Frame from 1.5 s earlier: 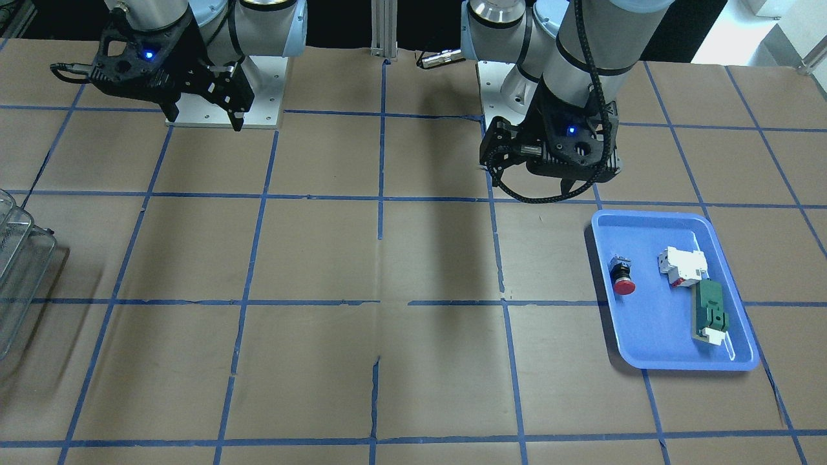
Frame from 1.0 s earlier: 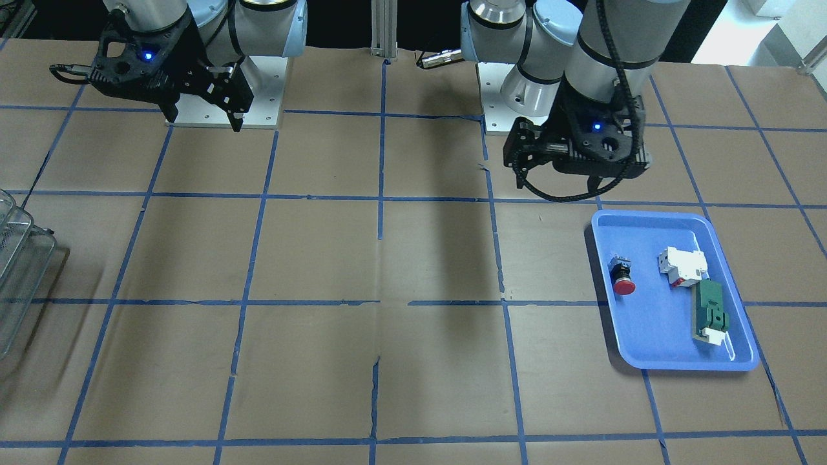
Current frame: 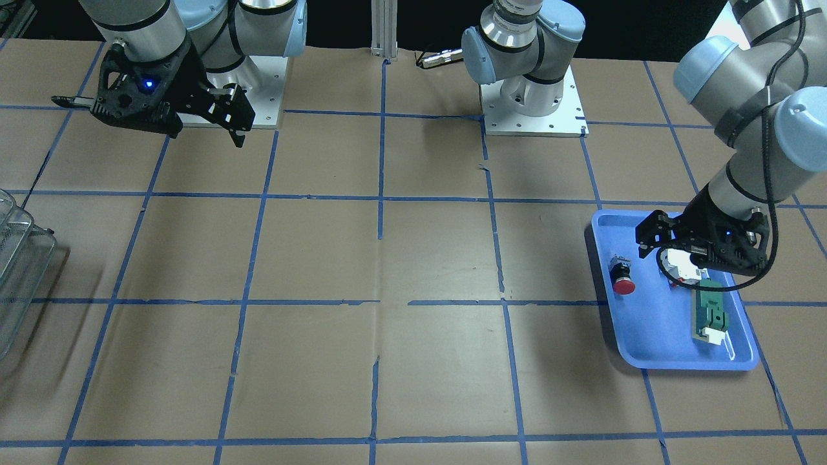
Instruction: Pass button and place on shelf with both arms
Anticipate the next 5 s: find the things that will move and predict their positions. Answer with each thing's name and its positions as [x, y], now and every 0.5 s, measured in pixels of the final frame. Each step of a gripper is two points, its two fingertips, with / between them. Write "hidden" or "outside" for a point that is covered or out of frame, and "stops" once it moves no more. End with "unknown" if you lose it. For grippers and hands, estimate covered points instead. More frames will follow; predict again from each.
red push button: [623, 275] [623, 275] [623, 275] [623, 275] [620, 277] [613, 282] [605, 287] [565, 276] [467, 235] [370, 195] [330, 176]
robot's left gripper: [697, 263]/[643, 254] [662, 271]/[619, 258] [647, 272]/[608, 258] [645, 275]/[610, 264] [638, 276]/[605, 264] [631, 276]/[617, 271] [648, 290]/[633, 280] [571, 294]/[561, 278] [461, 258]/[456, 240] [377, 218]/[376, 200] [330, 199]/[332, 183]
robot's right gripper: [238, 143]/[178, 134] [239, 147]/[180, 138] [240, 146]/[180, 138] [238, 146]/[179, 138] [238, 146]/[179, 138] [238, 145]/[178, 136] [238, 145]/[178, 136] [239, 152]/[182, 140] [236, 171]/[201, 155] [246, 175]/[241, 145] [251, 178]/[258, 136]

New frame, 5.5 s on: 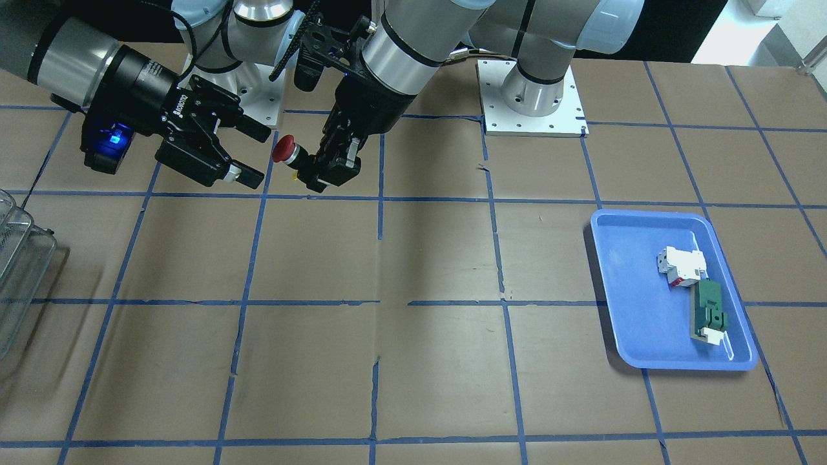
red push button: [297, 159] [293, 157] [290, 157] [289, 158] [290, 159] [291, 160] [291, 161] [291, 161] [291, 161] [236, 176] [160, 197]
robot's left gripper: [312, 189]/[314, 173] [308, 187]/[309, 171] [305, 190]/[306, 173] [305, 189]/[306, 172] [306, 189]/[306, 173] [306, 192]/[306, 175] [306, 193]/[306, 176] [306, 194]/[306, 177] [307, 196]/[308, 175] [325, 206]/[322, 160] [433, 236]/[411, 186]
robot's right gripper: [261, 179]/[269, 137] [262, 182]/[270, 141] [269, 182]/[277, 141] [277, 186]/[284, 144] [283, 180]/[289, 147] [287, 176]/[292, 144] [289, 177]/[294, 146] [293, 172]/[297, 153] [292, 171]/[296, 152] [284, 175]/[287, 158] [218, 204]/[218, 190]

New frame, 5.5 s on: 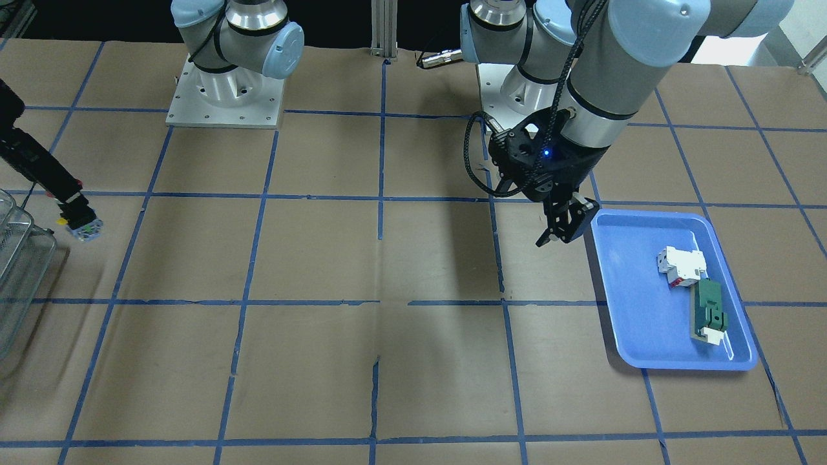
robot's left gripper: [539, 243]/[500, 198] [573, 218]/[517, 189] [575, 204]/[514, 194] [578, 195]/[517, 193] [589, 189]/[528, 188] [596, 179]/[536, 179] [601, 168]/[542, 167] stops
robot's right gripper: [82, 211]/[71, 203] outside outside outside outside outside outside [36, 187]/outside [205, 160]/[142, 159] [238, 135]/[179, 132] [236, 132]/[175, 129]

